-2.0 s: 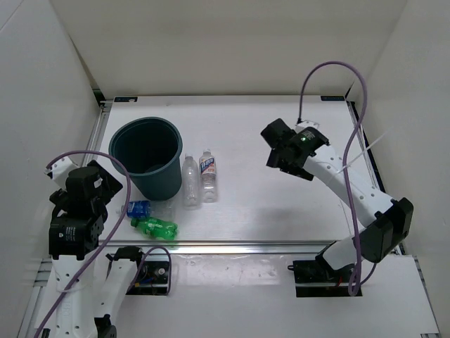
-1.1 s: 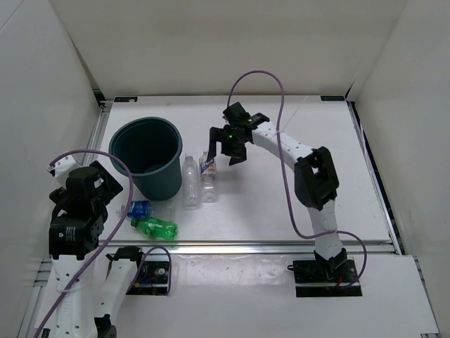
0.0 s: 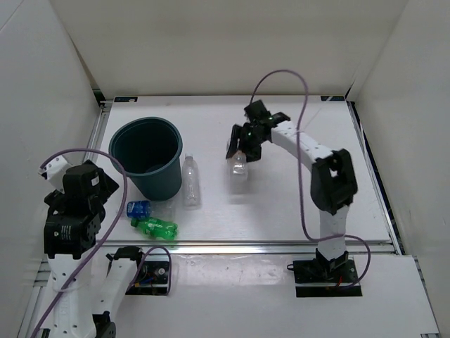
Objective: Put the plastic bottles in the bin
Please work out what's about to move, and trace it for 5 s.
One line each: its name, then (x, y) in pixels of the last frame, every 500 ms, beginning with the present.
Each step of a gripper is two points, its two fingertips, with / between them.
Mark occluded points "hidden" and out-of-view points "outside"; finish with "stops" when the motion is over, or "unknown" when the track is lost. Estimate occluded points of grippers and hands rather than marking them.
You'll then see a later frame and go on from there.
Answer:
clear bottle with red, white and blue label: (238, 160) (159, 102) (153, 163) (153, 169) (152, 168) stops
clear unlabelled bottle: (191, 182) (191, 182) (196, 180) (207, 180) (206, 179) (228, 165) (166, 71) (151, 141) stops
robot's left gripper: (80, 202)/(104, 181) (89, 203)/(108, 180) (107, 213)/(121, 188) (106, 214)/(120, 189) (105, 215)/(120, 190) (105, 215)/(119, 190) (114, 222)/(125, 197) (136, 231)/(142, 206) (148, 234)/(149, 210) (152, 241)/(156, 218) (152, 239)/(155, 222)
robot's right gripper: (226, 157)/(241, 162) (148, 102)/(165, 97) (156, 129)/(178, 124) (214, 144)/(233, 151) (198, 176)/(218, 180) (216, 177)/(228, 179) (155, 78)/(172, 73) (157, 131)/(179, 120) (179, 114)/(204, 102) (191, 125)/(217, 113) (204, 129)/(229, 119)

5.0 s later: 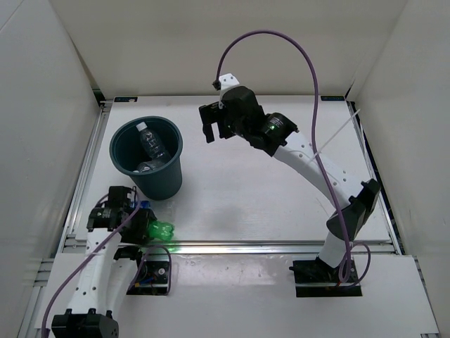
clear bottle with red, white and blue label: (149, 168) (149, 168) (149, 168) (149, 168) (149, 168) (149, 168) (149, 168) (149, 168) (149, 168) (150, 158) (150, 156)
clear unlabelled bottle: (153, 144) (153, 144) (153, 144) (157, 142) (158, 142) (158, 142) (158, 142) (158, 142) (158, 142) (158, 133) (158, 132)
green bottle: (152, 229) (138, 181) (131, 153) (135, 153) (136, 155) (136, 155) (136, 155) (136, 155) (136, 155) (138, 146) (138, 144)
clear bottle with blue label: (148, 210) (148, 210) (148, 210) (148, 210) (148, 210) (148, 210) (148, 210) (145, 213) (122, 191) (120, 149) (135, 140)
dark teal bin: (148, 157) (148, 157) (148, 157) (148, 157) (148, 157) (148, 157) (148, 157) (148, 157) (148, 157) (150, 149) (150, 147)
robot's left gripper: (151, 237)/(154, 220) (135, 189)/(135, 169) (111, 144)/(122, 124) (109, 184)/(117, 159) (142, 220)/(141, 195) (155, 224)/(153, 200) (157, 228)/(156, 205) (153, 221)/(154, 207) (125, 199)/(125, 181) (118, 157)/(124, 141) (117, 144)/(135, 124)
robot's right gripper: (205, 129)/(230, 120) (211, 135)/(236, 127) (213, 138)/(238, 131) (222, 143)/(247, 136) (229, 148)/(254, 142) (240, 153)/(264, 149) (243, 154)/(267, 151) (243, 157)/(266, 154) (239, 161)/(262, 159) (237, 163)/(259, 161) (238, 164)/(260, 162)

